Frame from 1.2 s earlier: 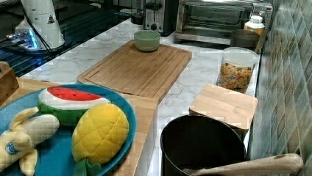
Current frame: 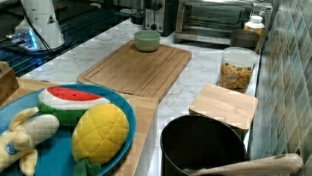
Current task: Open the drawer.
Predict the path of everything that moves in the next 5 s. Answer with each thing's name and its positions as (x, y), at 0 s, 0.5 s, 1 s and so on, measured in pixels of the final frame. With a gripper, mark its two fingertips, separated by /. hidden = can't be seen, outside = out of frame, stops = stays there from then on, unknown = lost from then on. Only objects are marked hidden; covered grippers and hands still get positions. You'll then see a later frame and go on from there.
robot gripper: outside (139, 29)/(152, 21) (120, 45)/(133, 35) (105, 59)/(118, 49) (106, 66)/(118, 57) (103, 74)/(116, 67) (98, 82)/(113, 76) (92, 91)/(108, 86) (86, 97)/(102, 91) (83, 98)/(99, 91) (85, 94)/(103, 87)

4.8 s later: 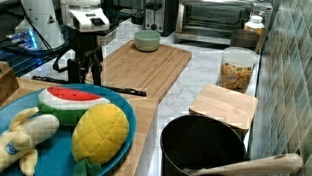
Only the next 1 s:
wooden drawer with black handle: (79, 105) (85, 94) (93, 79)
robot gripper: (81, 98)/(97, 90) (91, 86)/(110, 80) (106, 67)/(118, 62)

